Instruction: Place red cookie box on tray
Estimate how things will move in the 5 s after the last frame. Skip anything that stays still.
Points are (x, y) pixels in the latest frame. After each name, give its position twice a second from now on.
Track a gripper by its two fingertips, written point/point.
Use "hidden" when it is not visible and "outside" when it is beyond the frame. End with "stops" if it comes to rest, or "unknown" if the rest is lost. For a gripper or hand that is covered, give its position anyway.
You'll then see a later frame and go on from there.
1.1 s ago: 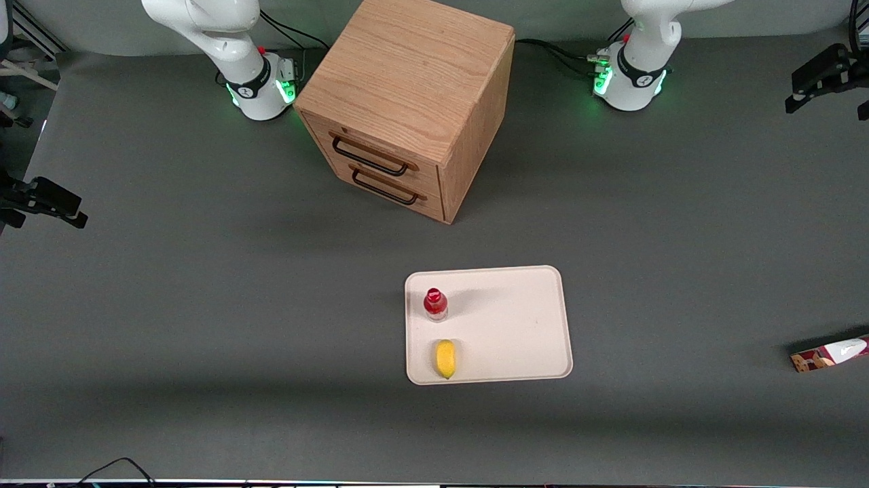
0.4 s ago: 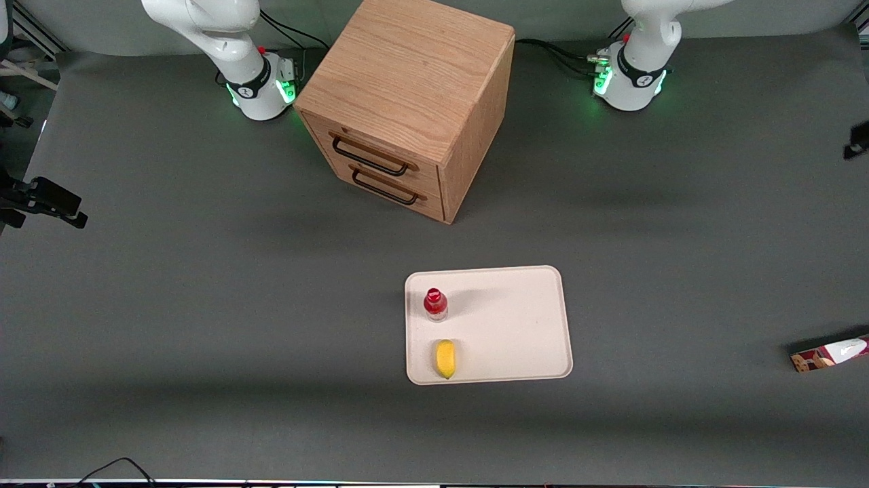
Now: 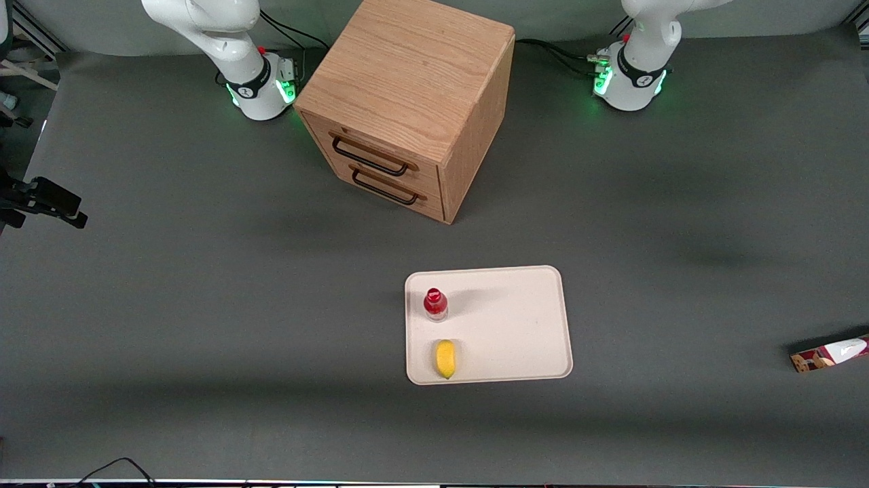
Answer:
red cookie box: (839, 352) (839, 352) (839, 352) (841, 360) (853, 366) hidden (816, 258) (652, 263) (573, 303) (565, 308) (558, 313)
gripper: outside (855, 301)/outside (846, 333)/outside (839, 346)/(856, 361) (863, 352)/(866, 354) outside (822, 267)/(826, 267) (648, 276)/(651, 275) (570, 311)/(573, 310) (560, 321)/(562, 321) (546, 326)/(572, 323)

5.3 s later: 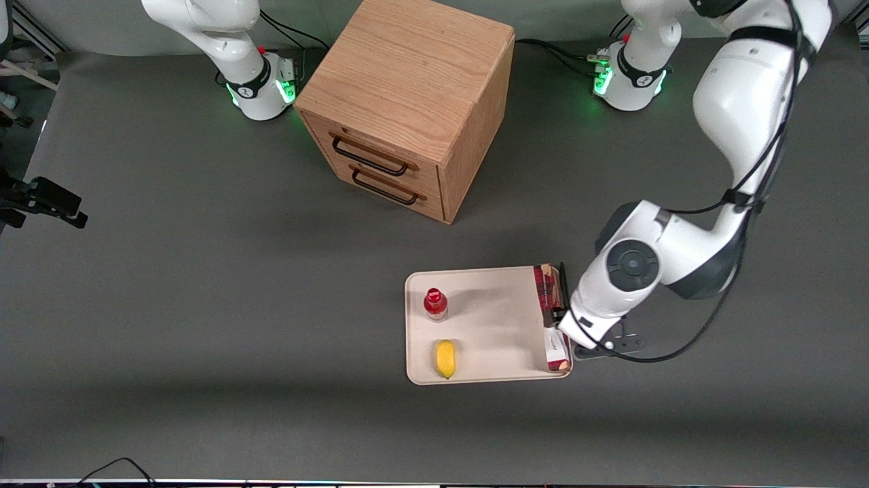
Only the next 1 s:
gripper: (557, 323)/(598, 316) (655, 255)/(709, 252) (729, 149)/(790, 148)

